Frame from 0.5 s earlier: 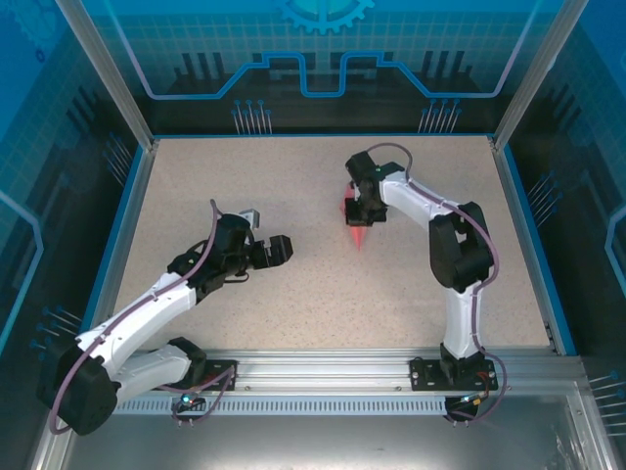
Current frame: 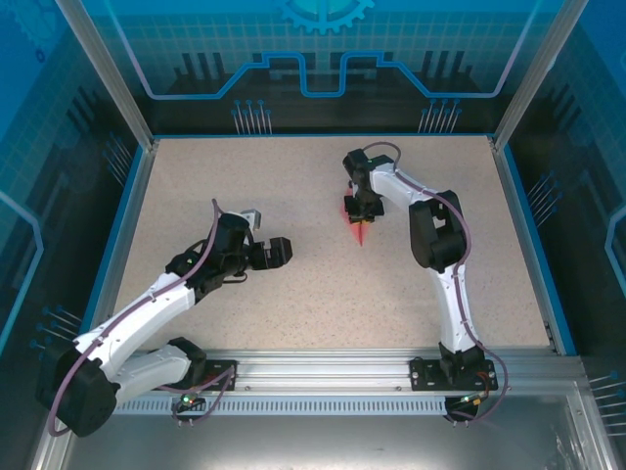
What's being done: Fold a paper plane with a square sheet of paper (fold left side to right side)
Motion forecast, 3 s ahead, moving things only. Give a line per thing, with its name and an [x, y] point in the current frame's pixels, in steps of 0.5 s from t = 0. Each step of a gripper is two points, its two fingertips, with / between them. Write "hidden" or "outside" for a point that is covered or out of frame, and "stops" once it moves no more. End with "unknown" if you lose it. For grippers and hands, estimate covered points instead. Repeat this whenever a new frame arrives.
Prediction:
robot's left gripper: [256, 250]/[287, 247] [257, 244]/[288, 240] [240, 232]/[268, 221] [191, 225]/[224, 212] [190, 226]/[225, 221] [206, 226]/[238, 226] [206, 222]/[238, 222]
robot's right gripper: [356, 223]/[360, 223] [355, 224]/[362, 224] [359, 218]/[376, 216] [400, 220]/[435, 218] [409, 227]/[441, 225] [403, 222]/[434, 217] [402, 221]/[434, 215]

